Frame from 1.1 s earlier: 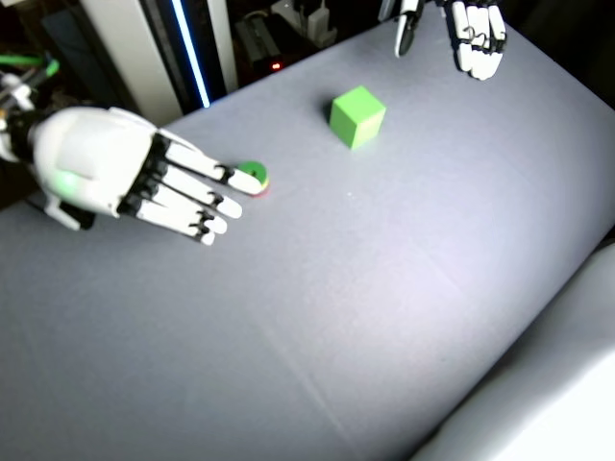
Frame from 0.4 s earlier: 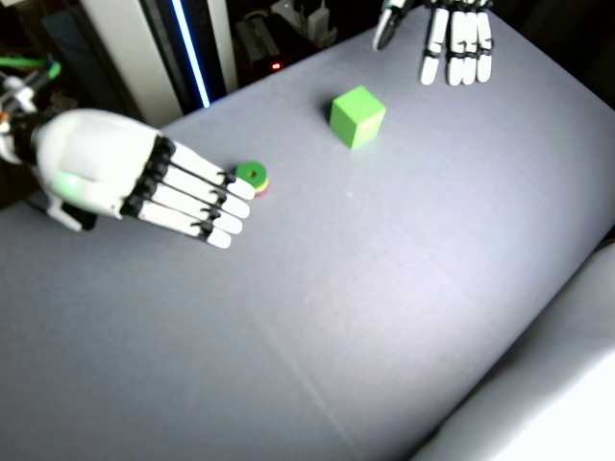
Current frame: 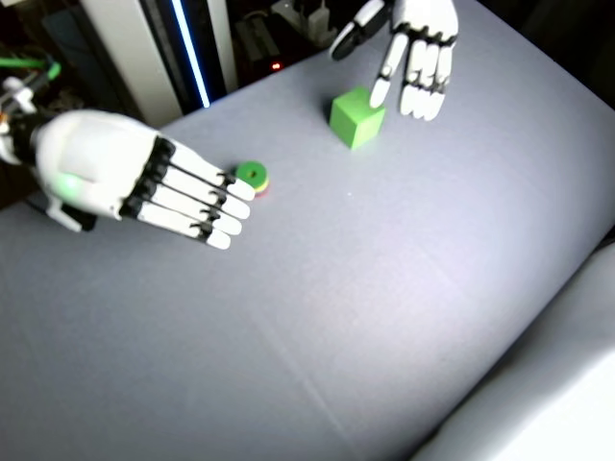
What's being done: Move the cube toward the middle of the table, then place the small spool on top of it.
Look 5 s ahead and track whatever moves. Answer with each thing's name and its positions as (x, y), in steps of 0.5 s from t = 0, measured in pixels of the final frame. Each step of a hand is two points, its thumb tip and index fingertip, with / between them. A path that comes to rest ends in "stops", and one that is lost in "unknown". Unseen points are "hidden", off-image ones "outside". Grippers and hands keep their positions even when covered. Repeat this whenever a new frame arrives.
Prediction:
green cube: (357, 117) (357, 117) (361, 119) (381, 133) (397, 156) (386, 173) (374, 190) stops
left robot hand: (190, 163)/(253, 195) (190, 164)/(253, 196) (190, 165)/(254, 196) (190, 166)/(254, 198) (190, 167)/(254, 199) (191, 168)/(254, 199) (191, 168)/(254, 200) (198, 164)/(258, 194) (221, 158)/(275, 167) (234, 166)/(282, 162) (240, 172)/(281, 171)
right robot hand: (333, 57)/(374, 106) (320, 78)/(352, 134) (346, 95)/(368, 142) (375, 106)/(387, 150) (390, 127)/(405, 173) (377, 146)/(395, 196) (364, 165)/(385, 218) (357, 153)/(390, 208) (367, 92)/(416, 132) (385, 57)/(450, 83) (390, 51)/(458, 70)

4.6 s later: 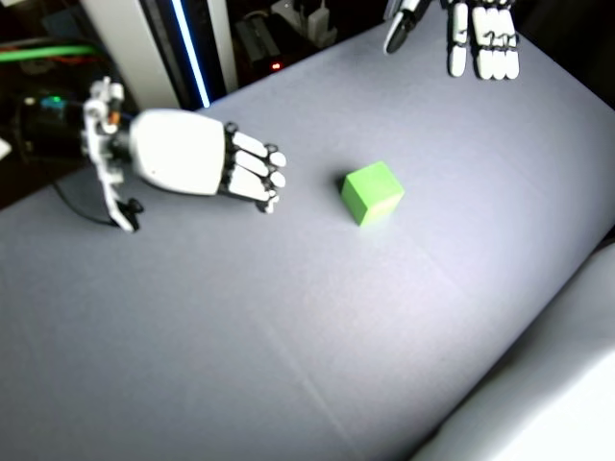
left robot hand: (236, 168)/(283, 162) (241, 173)/(281, 173) (251, 177)/(286, 180) (286, 172)/(321, 175) (320, 168)/(356, 170) (345, 166)/(381, 169) (356, 169)/(391, 174) (367, 171)/(402, 179) (366, 153)/(440, 142) (304, 118)/(397, 91) (223, 96)/(319, 68)
right robot hand: (388, 52)/(456, 75) (391, 50)/(459, 69) (393, 49)/(460, 65) (393, 49)/(459, 66) (393, 50)/(459, 68) (393, 50)/(458, 70) (392, 52)/(456, 71) (392, 53)/(455, 72) (394, 51)/(462, 66) (399, 40)/(476, 38) (403, 27)/(483, 10)

